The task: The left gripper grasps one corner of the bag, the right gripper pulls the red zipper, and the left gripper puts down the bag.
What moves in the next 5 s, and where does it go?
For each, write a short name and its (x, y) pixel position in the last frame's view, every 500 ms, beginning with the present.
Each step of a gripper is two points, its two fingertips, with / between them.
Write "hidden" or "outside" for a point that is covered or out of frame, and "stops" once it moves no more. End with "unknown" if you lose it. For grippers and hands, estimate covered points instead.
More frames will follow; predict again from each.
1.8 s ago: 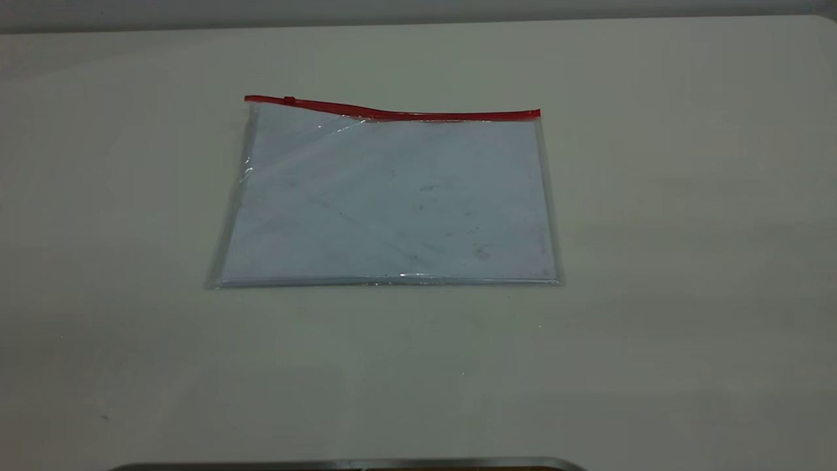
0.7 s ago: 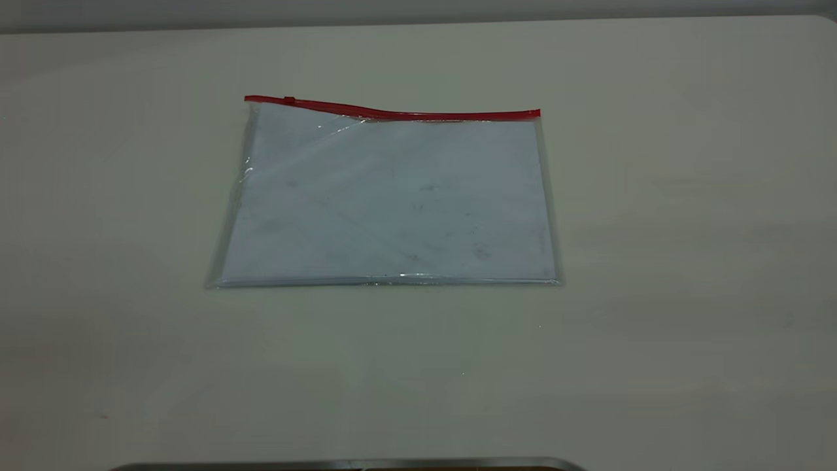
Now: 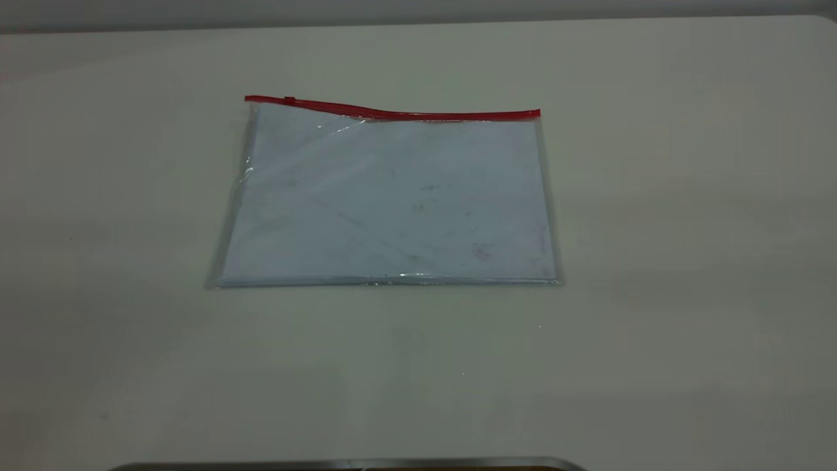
clear plastic bag with red zipper: (390, 196) (390, 196) (390, 196) (390, 196) (390, 196) (390, 196) (396, 196) (408, 192) (417, 190) (422, 194) (426, 199)
robot's left gripper: outside outside outside (96, 55)/(140, 56) (216, 109)/(247, 104) (260, 135)/(289, 130) (284, 129)/(288, 129) (325, 90)/(326, 92) (346, 89)/(346, 92) (354, 91)/(354, 94) (354, 91)/(354, 94)
robot's right gripper: outside outside outside (513, 15)/(543, 14) (480, 33)/(510, 32) (481, 34)/(511, 32) (477, 23)/(505, 22) outside (366, 37)/(384, 38) (357, 63)/(374, 63) (357, 66)/(373, 67)

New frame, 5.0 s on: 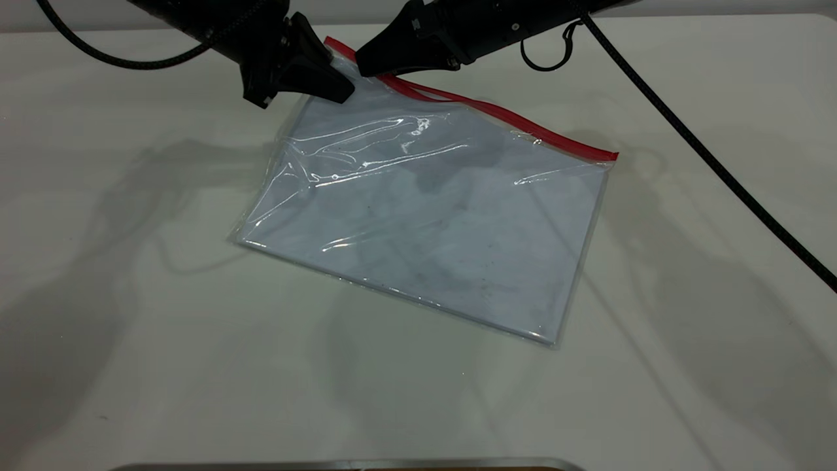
clear plastic bag with red zipper: (426, 199) (426, 199) (426, 199) (423, 193) (420, 187) (387, 168) (354, 148) (322, 118) (316, 101) (321, 109) (343, 162)
robot's left gripper: (354, 91)/(354, 94) (354, 91)/(354, 94) (354, 90)/(354, 94) (355, 85)/(355, 89) (353, 64)/(354, 68) (349, 28)/(350, 31) outside outside outside outside (306, 21)/(308, 21)
robot's right gripper: (357, 66)/(373, 67) (356, 69)/(371, 71) (360, 69)/(369, 70) (364, 67)/(366, 67) (378, 58)/(380, 58) (386, 51)/(388, 51) (395, 58)/(398, 58) (426, 87)/(429, 86) (497, 124)/(499, 122) (506, 135)/(509, 132) outside

